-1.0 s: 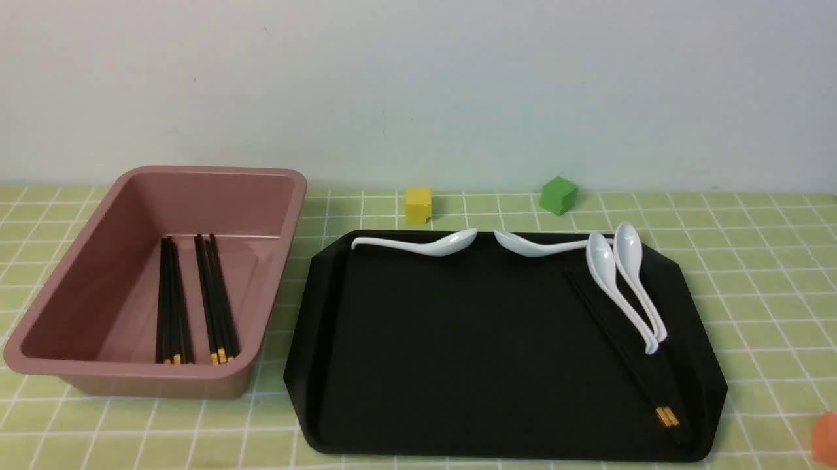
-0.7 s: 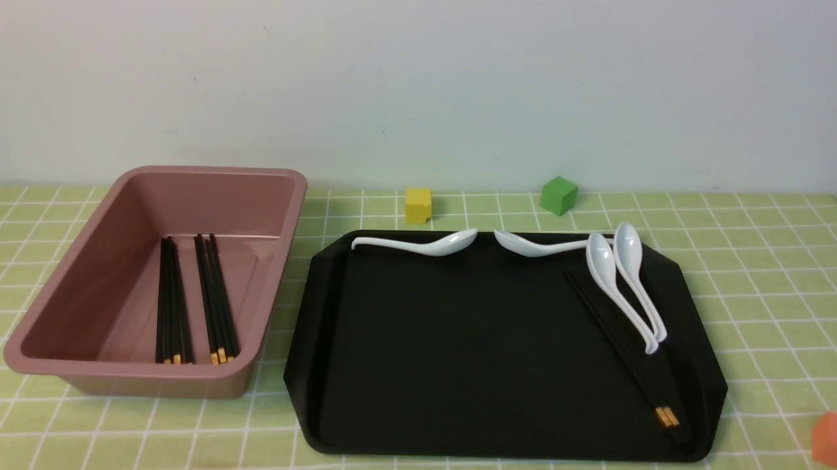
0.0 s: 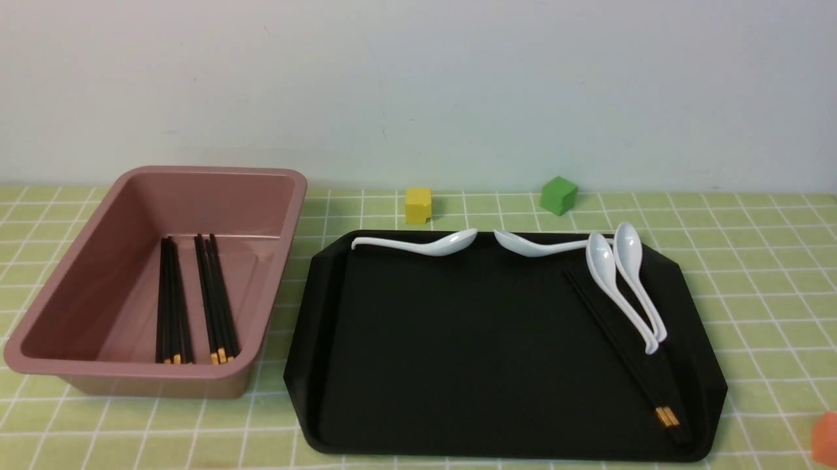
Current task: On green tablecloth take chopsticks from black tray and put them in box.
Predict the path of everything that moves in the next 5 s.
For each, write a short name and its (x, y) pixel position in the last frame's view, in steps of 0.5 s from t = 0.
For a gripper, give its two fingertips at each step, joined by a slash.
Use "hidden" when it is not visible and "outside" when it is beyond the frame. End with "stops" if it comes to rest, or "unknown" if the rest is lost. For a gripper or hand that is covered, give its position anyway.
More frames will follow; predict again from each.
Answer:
pair of black chopsticks with gold bands: (625, 358) (625, 358) (625, 358) (625, 358) (625, 358) (625, 358) (625, 358) (625, 358) (588, 342) (402, 262) (215, 183)
robot's right gripper: outside outside outside outside outside (775, 395)/(778, 396) (642, 333)/(674, 331) (627, 384)/(660, 377) (641, 397)/(656, 393) (606, 343)/(620, 342) (257, 222)/(273, 222)

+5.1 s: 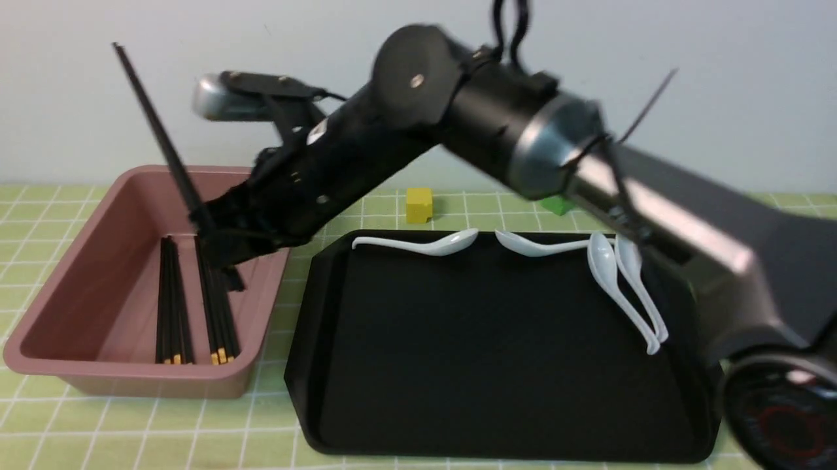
pair of black chopsticks with gold bands: (178, 167) (154, 252) (195, 303) stops
robot's right gripper: (202, 231)/(218, 230) (166, 283)/(195, 277) (276, 58)/(276, 58) (791, 13)/(792, 13) (770, 326)/(772, 325) (771, 325)/(774, 322) (760, 325)/(764, 321) outside outside stops

